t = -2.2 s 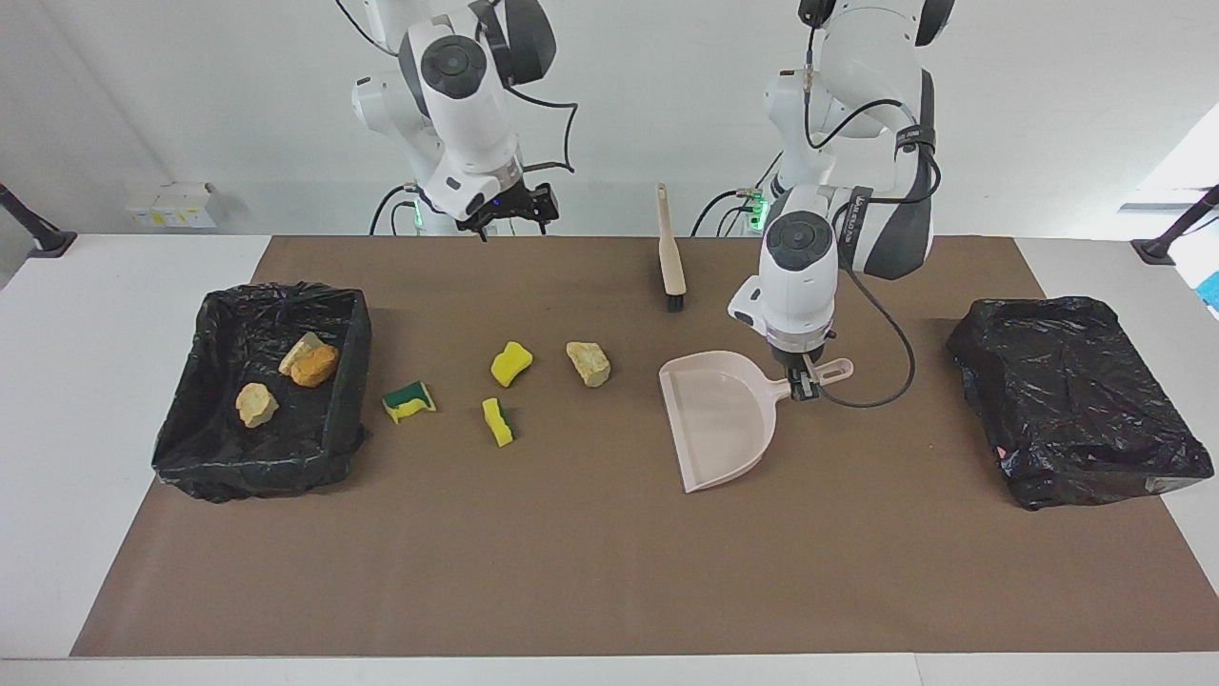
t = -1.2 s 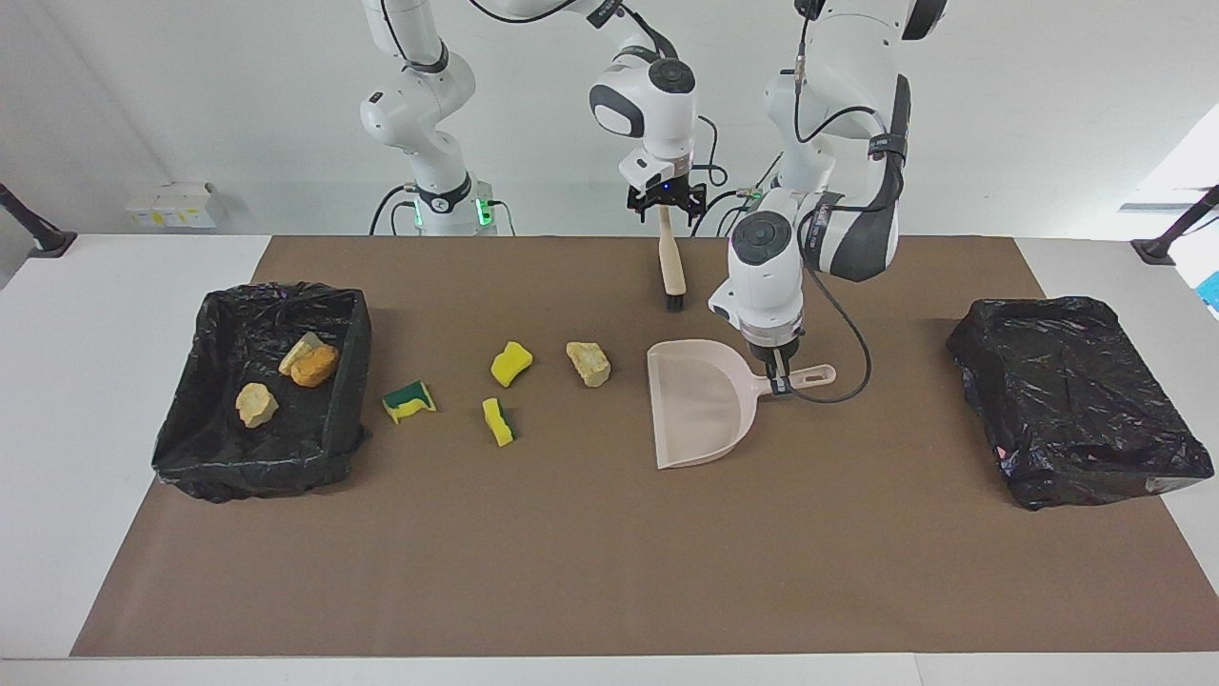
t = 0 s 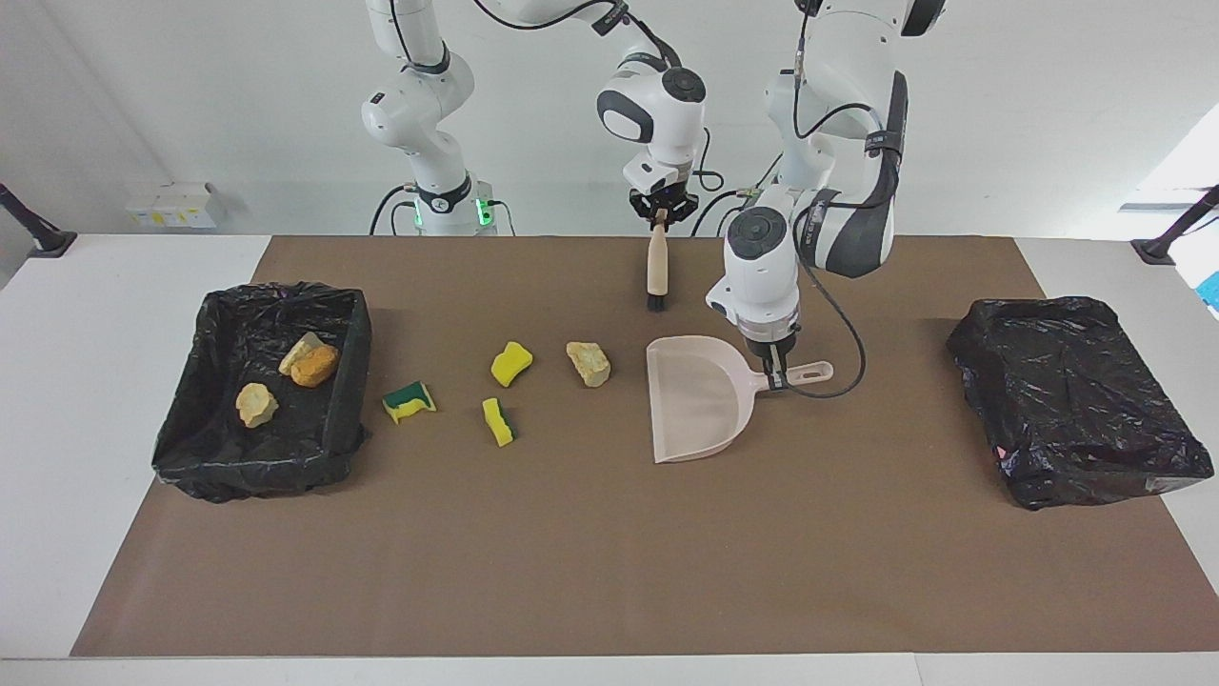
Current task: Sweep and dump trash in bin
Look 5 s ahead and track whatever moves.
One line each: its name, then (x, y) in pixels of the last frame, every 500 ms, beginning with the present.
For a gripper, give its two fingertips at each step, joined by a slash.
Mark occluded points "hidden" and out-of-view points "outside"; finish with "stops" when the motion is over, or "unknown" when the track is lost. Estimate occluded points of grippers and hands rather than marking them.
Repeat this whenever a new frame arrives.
pink dustpan: (714, 394) (714, 394) (705, 388) (697, 381) stops
beige hand brush: (657, 255) (602, 262) (529, 302) (457, 349) (408, 379) (417, 384) (507, 376) (582, 365) (650, 353) (607, 328) (536, 302)
green and yellow sponge: (408, 400) (408, 400) (408, 400) (408, 400) (406, 400) (410, 401) (490, 396) (577, 387) (660, 377) stops
yellow sponge piece: (511, 362) (511, 362) (511, 362) (511, 362) (511, 362) (511, 362) (533, 355) (555, 346) (573, 339) stops
yellow sponge piece: (497, 421) (497, 421) (497, 421) (497, 421) (497, 421) (497, 421) (548, 420) (612, 416) (672, 412) stops
tan bread chunk: (589, 362) (589, 362) (589, 362) (589, 362) (589, 362) (589, 362) (589, 362) (615, 351) (645, 337) (644, 347) (644, 349)
robot's left gripper: (776, 376)/(779, 391) (775, 375)/(778, 390) (766, 368)/(769, 383) (756, 355)/(760, 369) stops
robot's right gripper: (654, 228)/(665, 230) (607, 227)/(619, 231) (529, 257)/(541, 263) (444, 320)/(458, 324) (404, 332)/(418, 335) (402, 341)/(416, 342) (497, 337)/(510, 335) (563, 329)/(576, 327) (640, 314)/(653, 311) (605, 284)/(618, 283) (535, 259)/(549, 259)

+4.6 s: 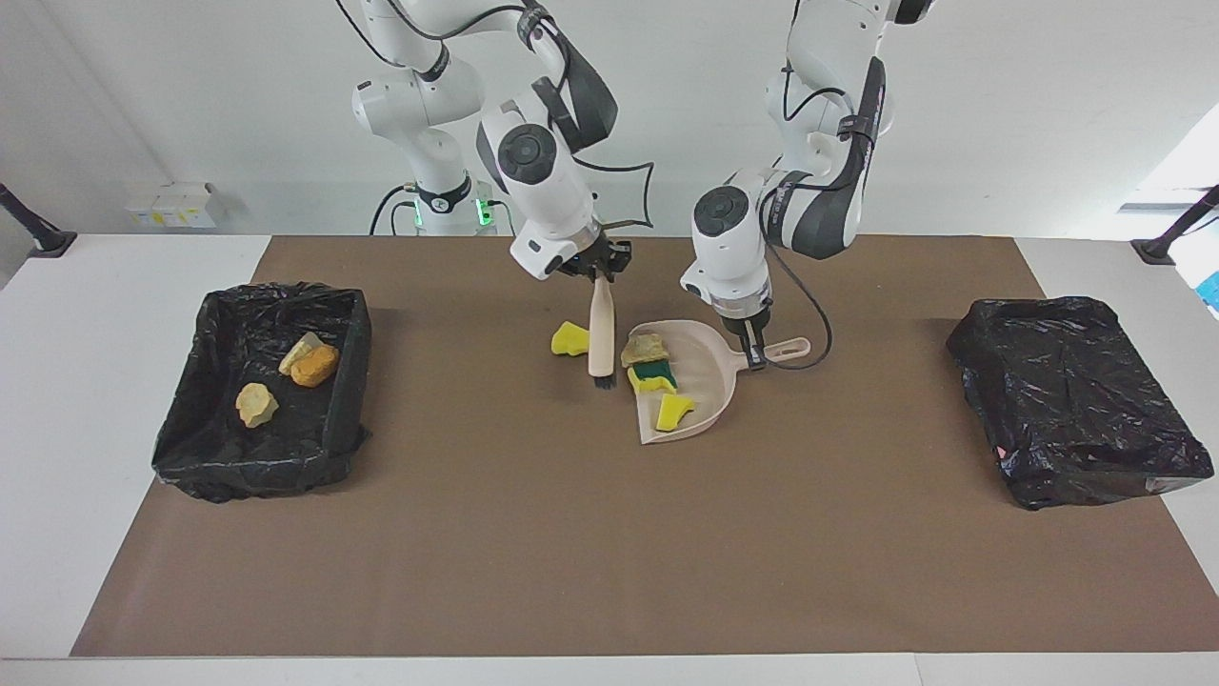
pink dustpan: (695, 377) (695, 377) (697, 366) (697, 366) (697, 366) (703, 368) (729, 362) (787, 344) (888, 333) (1013, 336) (1113, 351)
beige hand brush: (602, 326) (528, 299) (542, 307) (609, 316) (642, 316) (608, 305) (582, 295) (620, 286) (655, 274) stops
green and yellow sponge: (651, 377) (651, 377) (655, 364) (689, 374) (704, 379) (709, 380) (734, 374) (796, 357) (902, 345) (1034, 347) (1140, 362)
yellow sponge piece: (573, 339) (573, 339) (573, 339) (631, 346) (667, 349) (678, 350) (699, 342) (753, 323) (852, 312) (979, 314) (1081, 329)
yellow sponge piece: (672, 412) (672, 412) (672, 400) (674, 401) (674, 402) (680, 404) (705, 399) (766, 384) (882, 375) (1023, 379) (1121, 394)
tan bread chunk: (644, 349) (644, 349) (647, 338) (681, 342) (702, 349) (714, 354) (742, 348) (803, 330) (907, 316) (1036, 313) (1132, 319)
robot's left gripper: (755, 355)/(759, 369) (756, 355)/(759, 369) (758, 350)/(760, 363) (758, 349)/(760, 362) (758, 349)/(761, 362) (760, 349)/(762, 362) (790, 348)/(793, 362) (856, 323)/(860, 337) (952, 300)/(962, 315) (1093, 292)/(1108, 304) outside
robot's right gripper: (595, 279)/(608, 278) (532, 257)/(545, 258) (549, 267)/(561, 269) (615, 281)/(627, 283) (664, 278)/(676, 278) (605, 260)/(618, 260) (567, 254)/(581, 254) (614, 245)/(627, 245) (644, 252)/(662, 252) (624, 241)/(671, 242) (561, 226)/(615, 223)

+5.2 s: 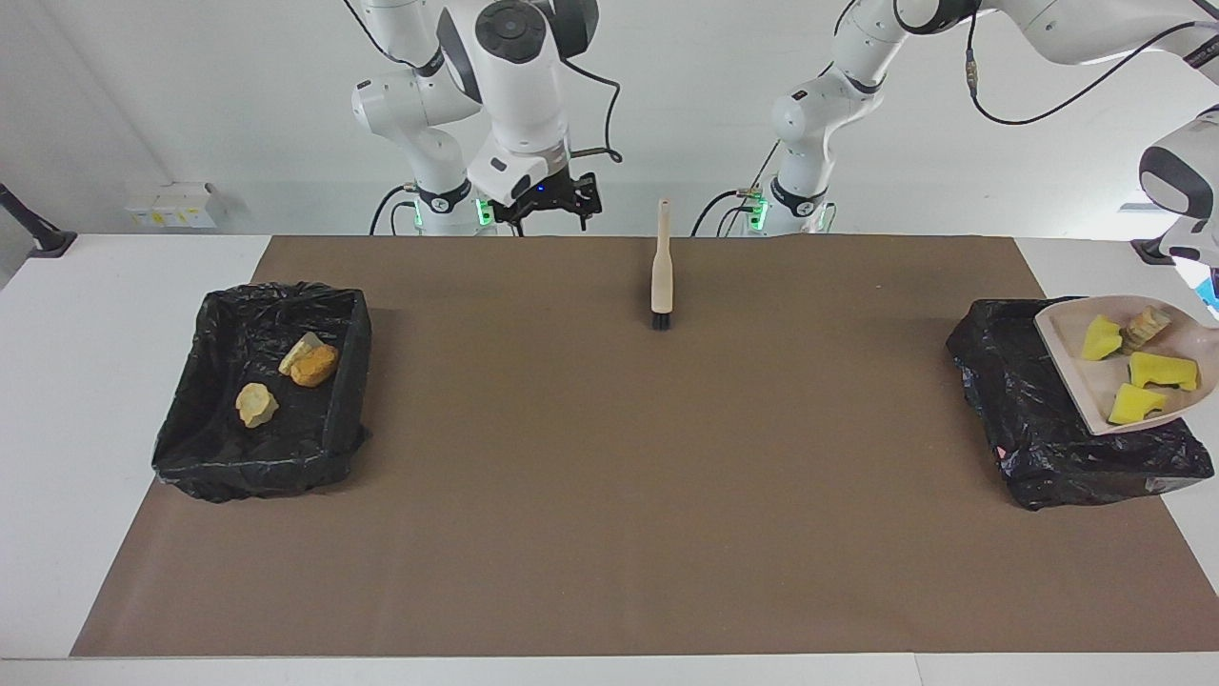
pink dustpan: (1133, 358) (1154, 364) (1193, 332) (1182, 324) (1160, 327) (1044, 357) (880, 390) (753, 408) (711, 419) (688, 454) (684, 459)
green and yellow sponge: (1162, 372) (1177, 373) (1056, 357) (1053, 356) (1053, 356) hidden (1053, 356) stops
yellow sponge piece: (1101, 337) (1093, 350) (1196, 343) (1158, 350) (1103, 375) stops
yellow sponge piece: (1137, 402) (1150, 411) (1190, 385) (1130, 413) (1150, 444) stops
tan bread chunk: (1145, 326) (1126, 341) (1042, 410) (1040, 412) (1040, 412) hidden (1040, 412) stops
robot's left gripper: outside outside outside outside outside (1129, 294)/(1145, 310) (934, 325)/(951, 336) (770, 338)/(788, 343) (700, 353)/(718, 353) (667, 392)/(684, 391) (657, 394)/(687, 391)
robot's right gripper: (523, 233)/(580, 227) (384, 259)/(449, 251) (296, 261)/(365, 258) (267, 263)/(334, 264) stops

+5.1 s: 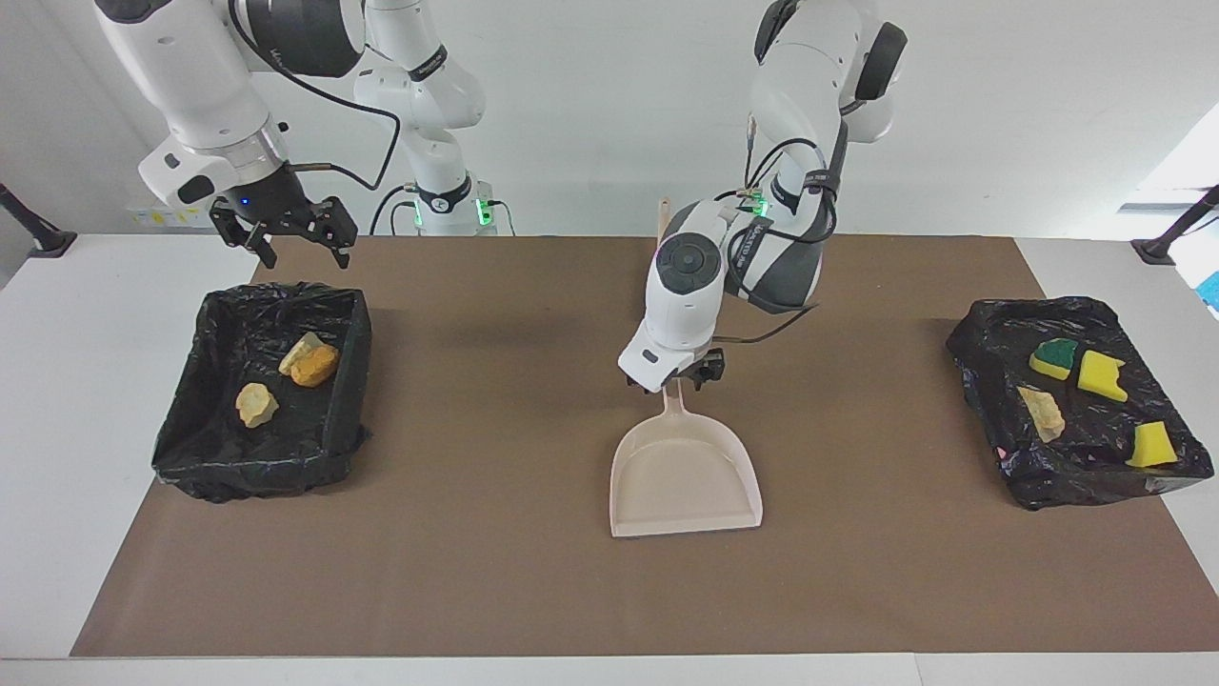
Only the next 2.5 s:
robot's left gripper: (652, 391)/(694, 388) (736, 331)/(796, 325) (899, 234)/(965, 235) (923, 213)/(991, 216) (931, 216)/(1000, 218) (933, 216)/(1001, 217)

